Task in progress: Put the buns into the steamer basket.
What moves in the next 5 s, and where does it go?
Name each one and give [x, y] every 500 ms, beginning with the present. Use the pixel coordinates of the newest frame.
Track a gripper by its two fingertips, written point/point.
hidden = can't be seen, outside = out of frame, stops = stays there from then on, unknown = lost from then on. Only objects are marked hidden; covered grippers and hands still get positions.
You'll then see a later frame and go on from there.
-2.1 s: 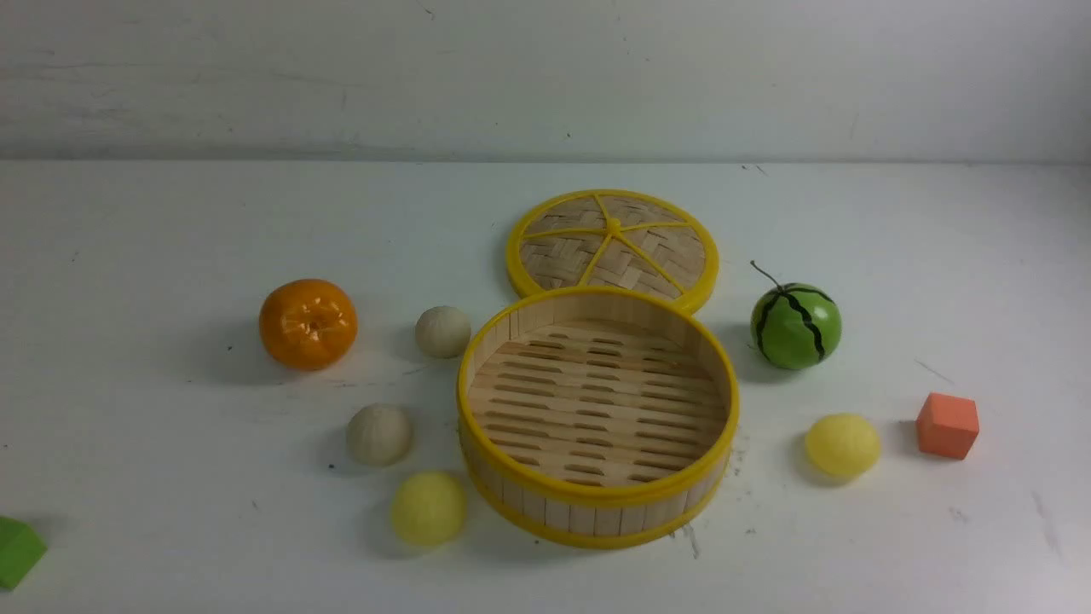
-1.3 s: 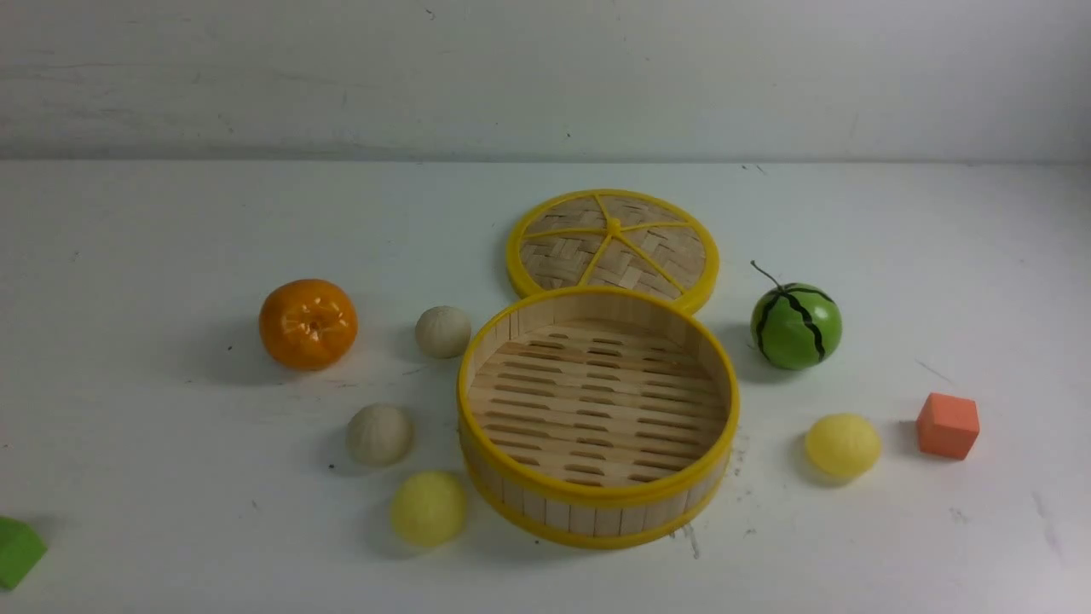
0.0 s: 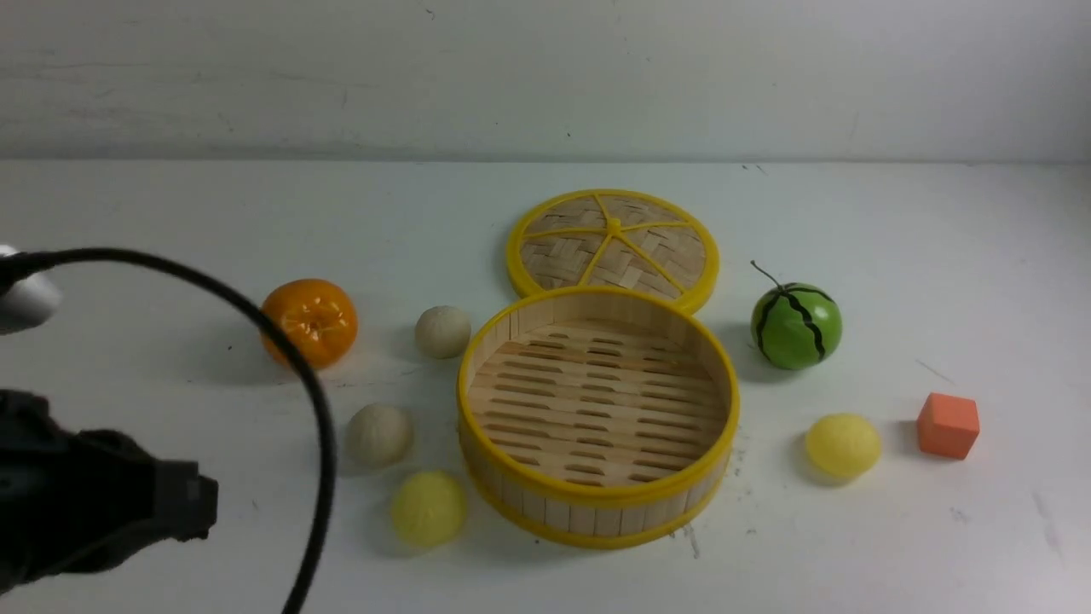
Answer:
yellow bun: [428, 508] [428, 508] [428, 508] [428, 508] [427, 509] [438, 474] [507, 325] [534, 336] [529, 342] stops
robot's left gripper: [205, 502]/[205, 502] [437, 530]/[437, 530] [428, 482]/[445, 488] [439, 481]/[472, 494] [434, 482]/[463, 496] [436, 493]/[436, 493] [530, 284]/[530, 284] [550, 331]/[563, 336] [499, 263]/[522, 270] [365, 404]/[366, 404] [388, 406]/[414, 411]

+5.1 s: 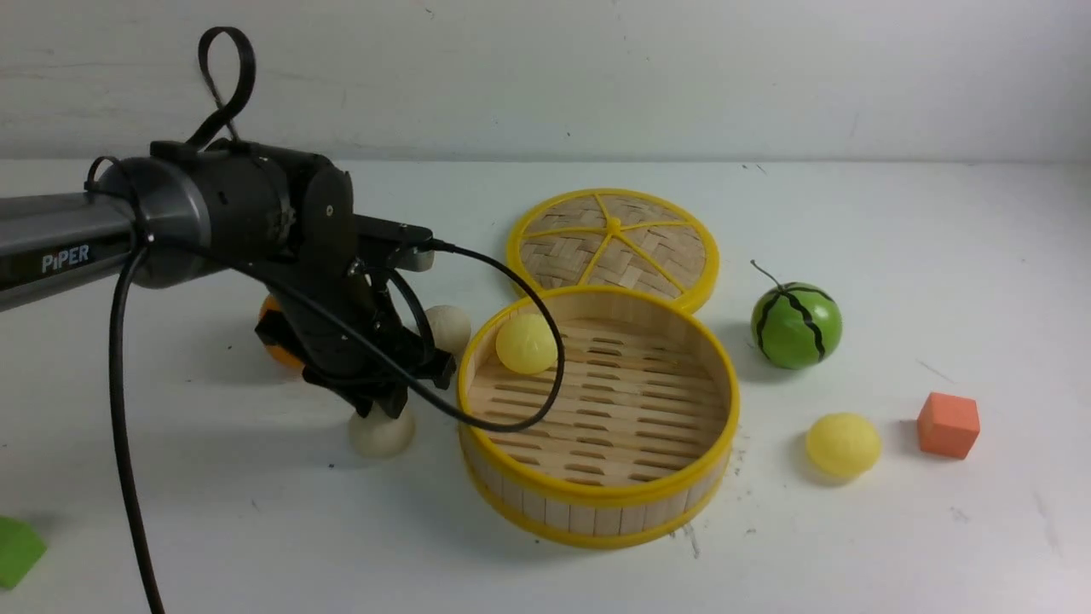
white bun: [382, 428] [374, 426] [366, 423] [426, 429] [486, 435] [545, 442] stops
white bun: [443, 331] [443, 331] [443, 331] [443, 331] [443, 331] [443, 331] [441, 333] [439, 335] [496, 346] [593, 363] [616, 362]
robot's left gripper: [388, 400]/[416, 405] [387, 408]/[416, 413] [385, 404]/[385, 404] [568, 402]/[568, 402] [550, 388]/[591, 408] [465, 276]/[480, 280] [450, 298]/[479, 303] [449, 313]/[468, 316] [452, 266]/[453, 266] [650, 341]/[650, 341] [623, 330]/[664, 353]

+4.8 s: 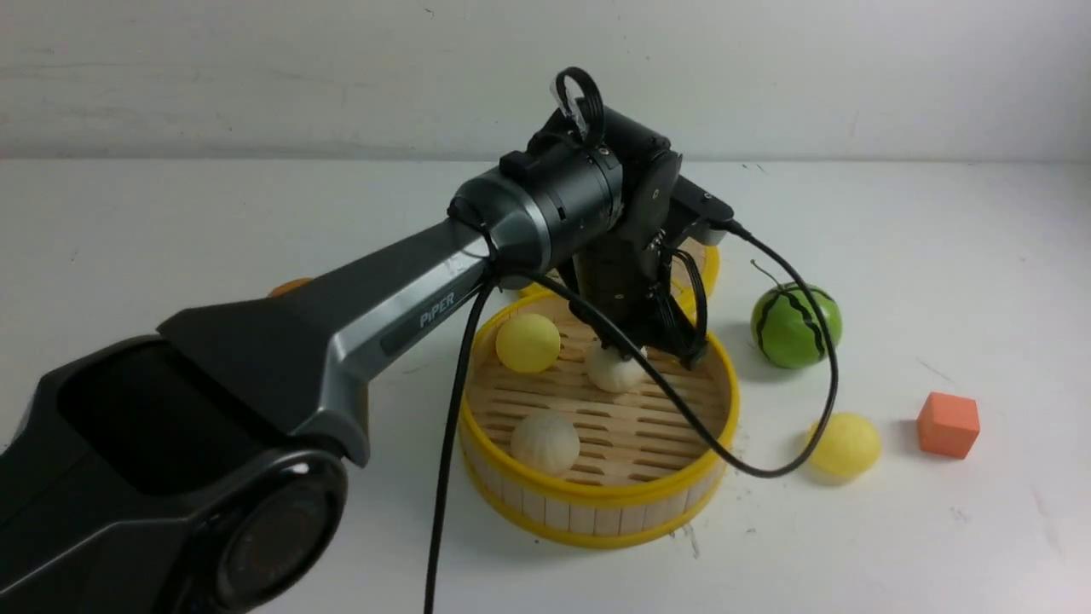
yellow bun: [842, 445] [842, 445] [842, 445] [842, 445] [842, 445] [842, 445] [842, 445] [844, 445] [844, 450] [816, 433] [685, 375]
robot's left gripper: [642, 333]/[656, 342] [615, 243]/[651, 254] [398, 366]/[399, 366] outside outside outside stops
robot's right gripper: outside outside outside outside outside [878, 477]/[911, 475] [826, 434]/[860, 429] [826, 426]/[859, 424] [826, 438]/[856, 437] [849, 424]/[851, 423] [666, 361]/[669, 361]

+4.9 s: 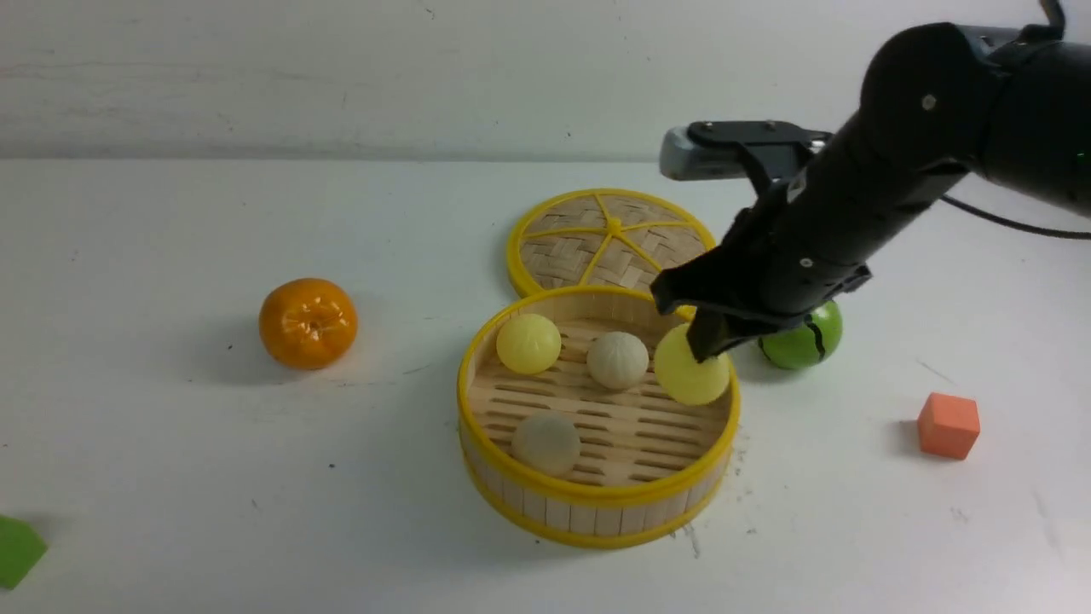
yellow bun: [692, 363] [655, 420] [645, 432] stops
robot's right gripper: [706, 343]/[709, 343] [634, 423]/[651, 420] [743, 368]/[787, 359] [1028, 457]/[1034, 455] outside outside stops

